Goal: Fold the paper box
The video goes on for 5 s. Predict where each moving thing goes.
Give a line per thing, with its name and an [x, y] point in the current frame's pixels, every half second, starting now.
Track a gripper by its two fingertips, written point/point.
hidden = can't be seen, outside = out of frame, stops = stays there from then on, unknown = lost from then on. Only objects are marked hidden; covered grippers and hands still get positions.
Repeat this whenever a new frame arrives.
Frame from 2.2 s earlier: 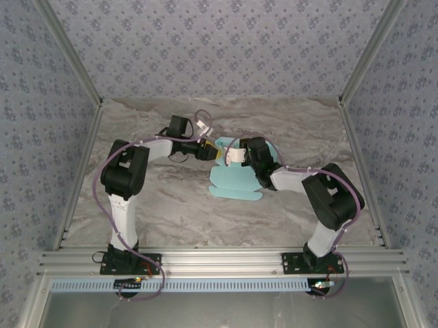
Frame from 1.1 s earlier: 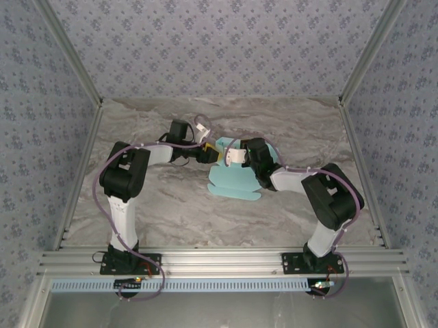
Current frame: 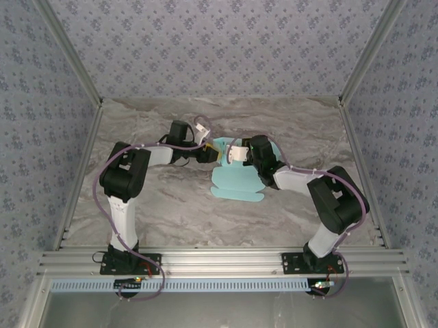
robot's left gripper: [217, 151]/[221, 155] [219, 154]/[223, 158] [220, 155]/[224, 160] [213, 150]/[218, 155] [194, 143]/[200, 144] [211, 149]/[217, 152] [216, 150]/[221, 153] [219, 149]/[223, 152] [221, 149]/[227, 153] [219, 151]/[226, 155] [219, 155]/[226, 159]

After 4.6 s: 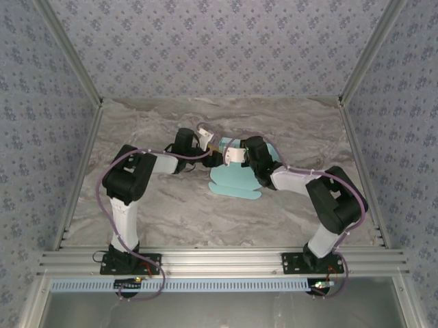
light blue paper box: [240, 167] [237, 168] [235, 169] [233, 170] [232, 171] stops
robot's left gripper: [219, 152]/[227, 157] [218, 155]/[225, 159] [217, 153]/[224, 156] [216, 152]/[222, 154] [215, 152]/[218, 153] [215, 153]/[217, 153] [214, 151]/[219, 151] [208, 151]/[220, 154] [210, 151]/[219, 154] [213, 151]/[218, 153] [214, 151]/[217, 151]
robot's right gripper: [242, 143]/[242, 142] [239, 145]/[239, 144] [239, 146]/[239, 146] [237, 147]/[237, 146] stops

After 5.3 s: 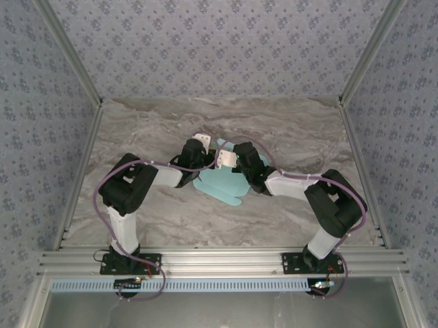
robot's left gripper: [214, 150]/[216, 151] [211, 149]/[217, 151] [209, 149]/[218, 151] [210, 149]/[218, 151] [213, 149]/[218, 150] [211, 150]/[215, 151] [211, 151]/[214, 152] [206, 150]/[216, 153] [202, 155]/[216, 159] [205, 158]/[216, 162] [209, 159]/[216, 162]

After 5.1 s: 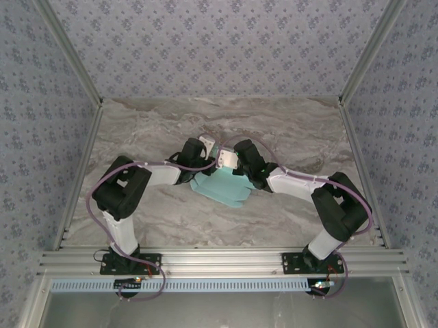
light blue paper box: [223, 174] [223, 175] [222, 175] [222, 174] [222, 175] [222, 174] [221, 174] [220, 170] [219, 167] stops
robot's left gripper: [209, 159]/[216, 161] [209, 158]/[213, 160] [208, 156]/[212, 156] [205, 157]/[215, 159] [206, 152]/[215, 155] [210, 156]/[216, 158] [213, 156]/[215, 157] [209, 154]/[210, 155] [203, 149]/[205, 149] stops
robot's right gripper: [235, 154]/[235, 153] [234, 154]/[234, 153] [232, 153]/[232, 153] [234, 153]/[234, 153] [234, 154]/[234, 154] [234, 154]/[234, 154] [234, 155]/[234, 152] [233, 155]/[240, 142] [236, 153]/[250, 144] [233, 147]/[248, 142] [231, 149]/[245, 147]

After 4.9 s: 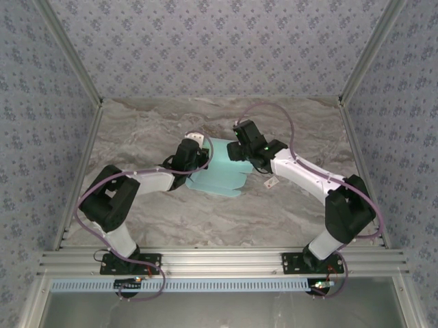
robot's right gripper: [233, 149]/[247, 146] [229, 150]/[239, 150] [234, 159]/[249, 159] [238, 169]/[253, 172] [235, 164]/[248, 168] [228, 163]/[239, 166] [224, 167]/[235, 166] [234, 162]/[248, 156] [266, 146]/[278, 145] [252, 151]/[260, 150] [242, 155]/[249, 152]

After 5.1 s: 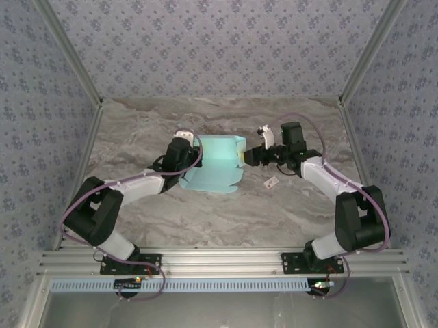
robot's right gripper: [241, 156]/[248, 152] [238, 155]/[244, 152] [233, 155]/[240, 151] [235, 147]/[242, 145] [242, 144]/[245, 143] [240, 146]/[246, 145] [234, 152]/[243, 150] [241, 153]/[244, 152] [243, 151]/[246, 150] [244, 150]/[248, 149] [240, 153]/[247, 151]

